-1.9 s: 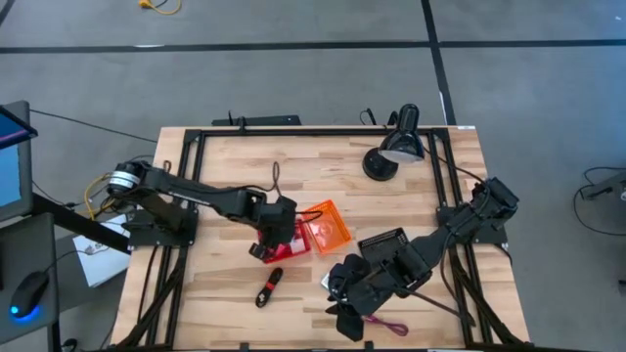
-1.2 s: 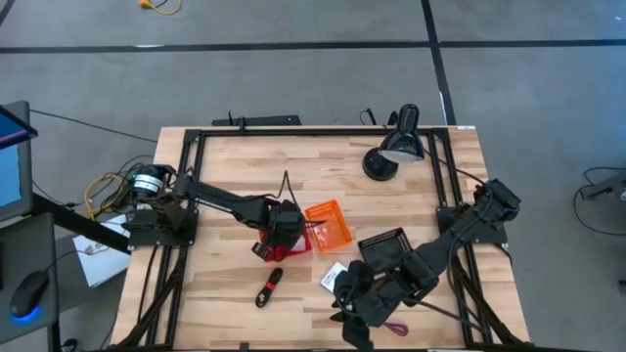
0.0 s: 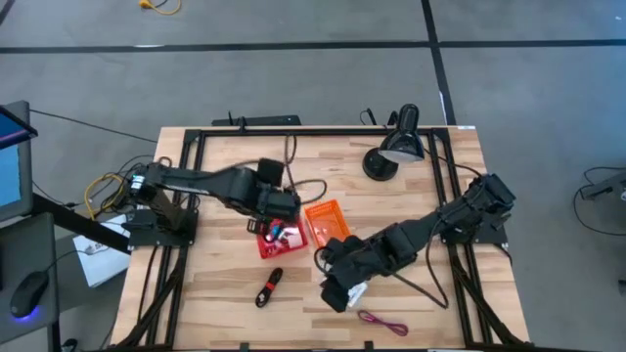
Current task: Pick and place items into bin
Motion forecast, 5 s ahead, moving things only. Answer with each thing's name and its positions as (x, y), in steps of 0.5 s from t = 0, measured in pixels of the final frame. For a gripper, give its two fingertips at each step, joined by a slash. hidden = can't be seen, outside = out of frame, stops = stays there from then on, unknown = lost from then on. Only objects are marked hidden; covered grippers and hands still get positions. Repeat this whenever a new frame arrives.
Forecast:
pink coiled cable: (383, 324) (383, 324) (383, 324) (383, 324) (383, 324) (383, 324) (383, 324) (382, 322) (356, 303) hidden hidden
robot's left gripper: (275, 187)/(271, 203) (235, 181)/(237, 199) (231, 218)/(232, 234) stops
robot's right gripper: (323, 287)/(326, 279) (353, 296)/(356, 289) (379, 322)/(381, 315) (376, 321)/(378, 314) (373, 320)/(375, 314) (371, 324)/(374, 312) (374, 327)/(377, 311) (374, 318)/(375, 310) (342, 320)/(342, 318) (323, 240)/(323, 240) (318, 219)/(318, 219)

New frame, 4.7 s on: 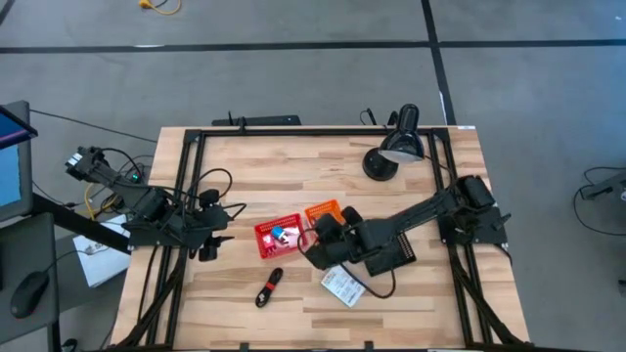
black cable with red strap: (269, 287) (269, 287) (269, 287) (269, 287) (269, 287) (269, 287) (269, 287) (269, 287) (269, 287) (284, 284) (315, 231)
robot's left gripper: (234, 221)/(234, 237) (234, 221)/(234, 237) (234, 221)/(234, 237) (235, 221)/(235, 237) (256, 255)/(253, 272) (265, 280)/(265, 295) (269, 277)/(274, 290) (268, 276)/(273, 289) (266, 278)/(272, 289) (285, 288)/(285, 291) (316, 230)/(316, 232)
robot's right gripper: (318, 231)/(319, 230) (320, 214)/(320, 214) (320, 224)/(323, 220) (315, 230)/(320, 224) (305, 267)/(306, 260) (312, 285)/(313, 278) (324, 301)/(325, 293) (331, 290)/(332, 282) (327, 279)/(328, 271) (329, 284)/(330, 276) (362, 278)/(366, 272)

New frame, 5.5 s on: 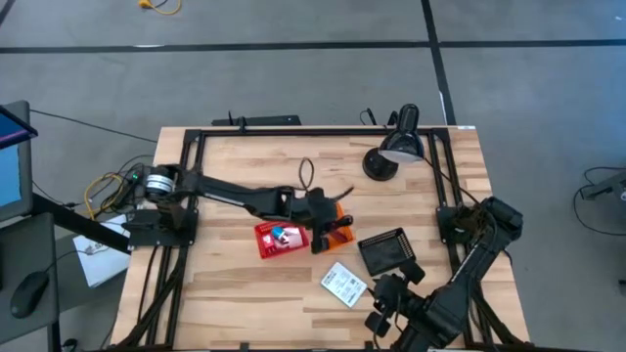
robot's left gripper: (337, 224)/(337, 225) (337, 227)/(337, 229) (331, 221)/(330, 223) (333, 220)/(332, 222) (338, 218)/(334, 223) (340, 216)/(335, 223) (320, 193)/(316, 202) (274, 172)/(274, 183) (299, 250)/(296, 254) (307, 270)/(307, 270) (326, 282)/(326, 282)
robot's right gripper: (369, 287)/(373, 281) (367, 292)/(371, 285) (367, 292)/(372, 285) (368, 297)/(372, 290) (369, 298)/(373, 291) (369, 298)/(373, 291) (365, 300)/(369, 293) (359, 307)/(363, 302) (359, 323)/(364, 320) (363, 315)/(369, 312) (360, 306)/(366, 304)

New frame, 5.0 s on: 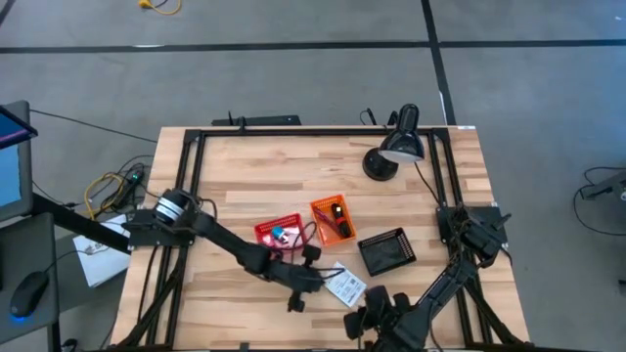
robot's left gripper: (326, 282)/(326, 282) (326, 283)/(326, 283) (319, 282)/(319, 282) (315, 283)/(315, 283) (313, 285)/(313, 285) (313, 285)/(313, 285) (309, 284)/(309, 284) (317, 268)/(317, 268) (318, 271)/(318, 271) (324, 287)/(324, 287) (327, 286)/(327, 286)
robot's right gripper: (360, 306)/(366, 304) (367, 298)/(373, 295) (363, 293)/(370, 290) (351, 292)/(366, 285) (351, 293)/(366, 289) (337, 284)/(351, 280) (339, 295)/(353, 289) (331, 299)/(343, 295) (334, 311)/(346, 307) (337, 317)/(349, 312) (341, 331)/(352, 326)

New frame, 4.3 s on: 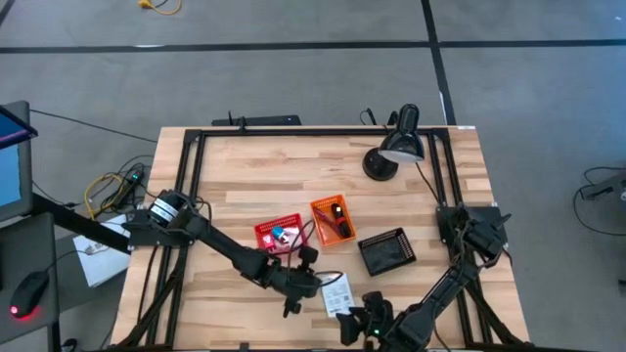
flat white package: (337, 294) (339, 295) (340, 295) (341, 296) (341, 296) (340, 297) (335, 290) (338, 290) (360, 274) (379, 258) (386, 247)
robot's left gripper: (322, 280)/(322, 280) (325, 287)/(325, 287) (326, 285)/(326, 285) (326, 287)/(326, 287) (326, 288)/(326, 288) (326, 288)/(326, 288) (328, 282)/(328, 282) (312, 248)/(312, 248) (295, 233)/(295, 233) (291, 230)/(291, 230) (290, 229)/(290, 229)
robot's right gripper: (337, 314)/(348, 309) (339, 328)/(350, 323) (346, 329)/(358, 326) (351, 317)/(364, 314) (343, 304)/(355, 300) (338, 305)/(349, 302) (336, 295)/(340, 293) (337, 292)/(340, 290) (358, 271)/(360, 267) (384, 259)/(385, 256) (393, 248)/(394, 244)

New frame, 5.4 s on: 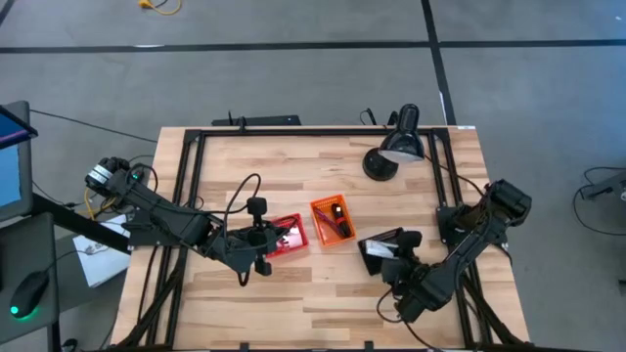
robot's left gripper: (289, 229)/(289, 229) (289, 229)/(289, 229) (288, 229)/(288, 229) (288, 229)/(288, 229) (287, 229)/(287, 229) (255, 210)/(255, 210) (212, 192)/(212, 192) (203, 245)/(203, 245) (194, 227)/(194, 227) (213, 243)/(213, 243) (215, 249)/(215, 249)
robot's right gripper: (388, 251)/(388, 248) (390, 246)/(390, 242) (387, 239)/(388, 231) (390, 248)/(393, 238) (387, 248)/(391, 238) (389, 254)/(391, 241) (413, 224)/(414, 211) (381, 248)/(377, 235) (394, 220)/(391, 209) stops

